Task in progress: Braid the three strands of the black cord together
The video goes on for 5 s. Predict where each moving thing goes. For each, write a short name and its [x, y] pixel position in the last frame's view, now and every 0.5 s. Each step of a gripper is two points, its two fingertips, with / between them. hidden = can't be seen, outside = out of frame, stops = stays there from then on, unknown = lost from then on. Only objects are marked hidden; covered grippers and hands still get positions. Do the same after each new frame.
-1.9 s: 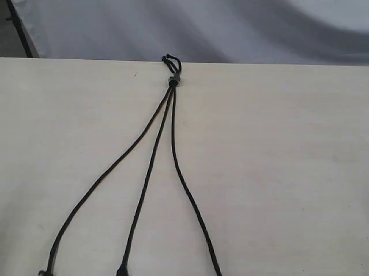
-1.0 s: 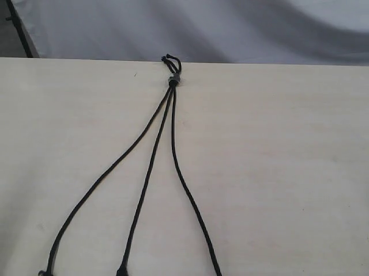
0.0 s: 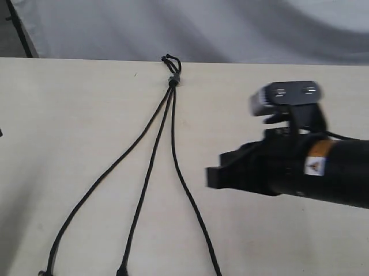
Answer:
black three-strand cord: [149, 171] [149, 171] [149, 171] [153, 164] [168, 149] [175, 156] [174, 162] [175, 163] [175, 163] [175, 163] [166, 162]
robot's left gripper: outside outside outside outside outside outside outside [59, 121]/[65, 122] [162, 145]/[186, 156] [188, 193]/[210, 204] [203, 203]/[206, 204]
robot's right gripper: [225, 162]/[225, 162] [134, 217]/[151, 209] [129, 215]/[146, 207] [139, 198]/[141, 197] [256, 79]/[257, 78] [287, 136]/[289, 135] [284, 163]/[285, 163] [299, 128]/[307, 125] [355, 66]/[356, 66] [343, 83]/[344, 83] [343, 84]/[343, 84]

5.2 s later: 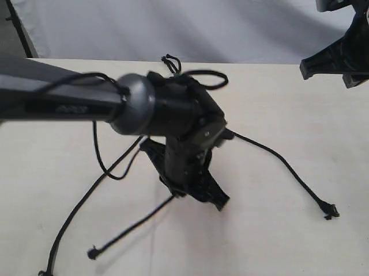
black three-strand cord: [163, 162] [143, 149] [133, 154] [131, 159] [131, 159] [131, 159] [132, 159] [143, 148] [165, 140] [175, 145] [171, 155]
robot's left gripper: [184, 194]/[185, 195] [65, 103]/[66, 104] [60, 160]/[61, 160] [50, 161]/[72, 168] [41, 107]/[73, 111] outside outside outside outside outside outside
robot's right gripper: [342, 84]/[343, 84] [340, 81]/[340, 81] [336, 81]/[337, 81] [335, 82]/[336, 82] [296, 96]/[297, 96] [88, 221]/[117, 204] [39, 255]/[70, 234] [86, 211]/[87, 210] [223, 70]/[224, 69] [287, 132]/[288, 132] [273, 188]/[274, 188]

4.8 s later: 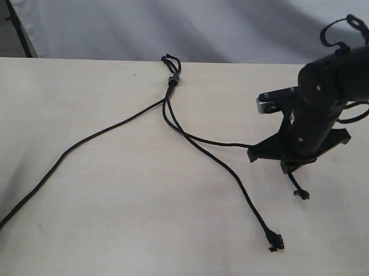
black three-strand cord: [175, 152] [164, 161] [150, 156] [167, 146] [171, 157] [172, 160] [171, 159] [167, 155] [149, 146] [145, 149] [161, 156]
robot's left gripper: outside outside/[1, 96] outside/[1, 96] outside/[1, 96] outside/[16, 97] [142, 172]/[171, 191] [185, 199]/[213, 217] [184, 210]/[185, 211] [83, 152]/[84, 152] [70, 157]/[71, 158] [140, 211]/[141, 212]
robot's right gripper: [283, 169]/[284, 169] [239, 215]/[240, 214] [181, 155]/[182, 154] [307, 117]/[308, 117] [294, 167]/[322, 165] [273, 122]/[310, 117] [276, 121]/[314, 114] [273, 119]/[311, 112] [270, 119]/[307, 112] [262, 127]/[297, 120] [260, 126]/[295, 119]

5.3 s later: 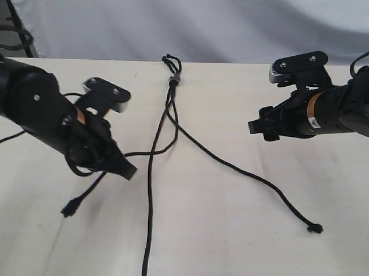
black three-strand cord: [171, 161] [164, 163] [161, 163] [161, 163] [162, 163] [175, 157] [188, 158] [169, 164] [169, 164] [175, 165] [178, 166]
robot's left gripper: [117, 167]/[118, 168] [77, 175]/[78, 175] [63, 168]/[96, 179] [65, 159]/[99, 170] [65, 160]/[99, 170] [64, 163]/[98, 174] [64, 164]/[98, 174] [64, 164]/[98, 174] [64, 164]/[98, 174] [64, 164]/[98, 174] [67, 165]/[102, 178]
robot's right gripper: [260, 126]/[295, 119] [260, 126]/[295, 119] [206, 143]/[241, 132] [130, 212]/[167, 187] [124, 239]/[153, 221] [206, 173]/[207, 172] [253, 173]/[254, 173] [184, 210]/[185, 209] [240, 174]/[241, 173] [252, 182]/[258, 179] [239, 122]/[267, 109]

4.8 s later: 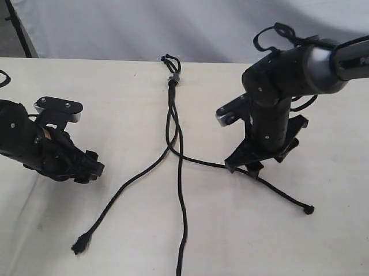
black three-strand cord: [178, 166] [178, 166] [178, 166] [176, 165] [174, 165] [178, 167] [182, 168] [176, 168] [167, 169] [160, 169] [162, 166]
robot's left gripper: [63, 165]/[97, 175] [137, 163]/[172, 185] [174, 200]/[207, 228] [176, 208]/[206, 236] [178, 204]/[179, 205] [113, 161]/[114, 162] [152, 207]/[153, 208] [112, 183]/[113, 184] [108, 178]/[126, 191] [75, 145]/[75, 145] [75, 143]/[75, 143]
robot's right gripper: [251, 175]/[274, 160] [253, 83]/[285, 72] [287, 88]/[320, 83] [286, 85]/[319, 80] [286, 84]/[319, 80] [285, 81]/[318, 77] [285, 79]/[317, 75] [284, 80]/[317, 76] [225, 108]/[256, 96] [147, 225]/[175, 198] [138, 243]/[151, 232]

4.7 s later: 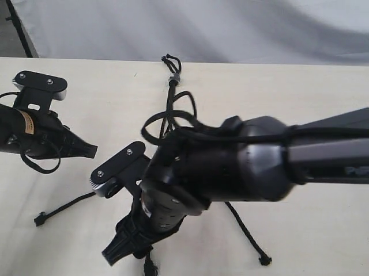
black three-strand cord: [160, 169] [164, 164] [168, 158] [157, 165] [152, 169] [160, 166] [168, 170] [168, 172] [168, 172] [167, 172] [159, 172]
robot's left gripper: [74, 145]/[74, 145] [76, 142]/[76, 142] [75, 142]/[76, 142] [76, 141]/[76, 141] [76, 141]/[76, 141] [76, 142]/[76, 142] [76, 142]/[76, 142] [102, 155]/[103, 155] [162, 240]/[174, 254] [170, 245]/[180, 256] [142, 210]/[143, 211]
robot's right gripper: [138, 240]/[166, 213] [148, 235]/[149, 234] [194, 165]/[195, 164] [209, 184]/[209, 183] [146, 220]/[146, 218] [212, 171]/[213, 170] [233, 182]/[234, 181] [213, 152]/[247, 124] [214, 151]/[249, 124] [217, 158]/[251, 130] [221, 165]/[254, 136]

